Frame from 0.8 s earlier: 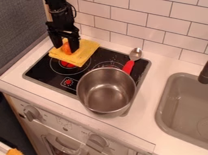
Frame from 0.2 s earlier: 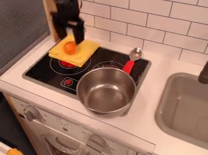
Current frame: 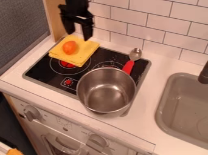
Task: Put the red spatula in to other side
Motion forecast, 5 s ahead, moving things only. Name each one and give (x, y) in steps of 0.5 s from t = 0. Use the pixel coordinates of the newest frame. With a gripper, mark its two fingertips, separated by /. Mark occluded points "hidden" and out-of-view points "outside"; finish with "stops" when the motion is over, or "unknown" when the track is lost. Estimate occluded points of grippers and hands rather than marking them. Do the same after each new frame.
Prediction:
red-handled metal spoon: (130, 63) (130, 63) (130, 63) (133, 63) (135, 64) (136, 65) (151, 44) (118, 27) (66, 41) (46, 56) (45, 69)
orange egg-shaped toy: (70, 48) (70, 48) (70, 48) (70, 48) (70, 48) (70, 48) (70, 48) (70, 48) (70, 48) (70, 48) (76, 47)
black robot gripper: (70, 34)/(87, 40) (98, 39)/(118, 44) (113, 50)/(135, 54) (124, 63)/(145, 67) (128, 67)/(142, 70) (130, 68)/(141, 71) (146, 45)/(157, 47) (114, 26)/(125, 28) (61, 41)/(72, 43) (42, 57)/(52, 60) (40, 69)/(49, 72)

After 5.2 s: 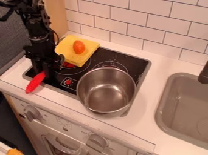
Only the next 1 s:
black robot gripper: (38, 74)/(48, 77) (34, 76)/(50, 81) (35, 61)/(54, 67)

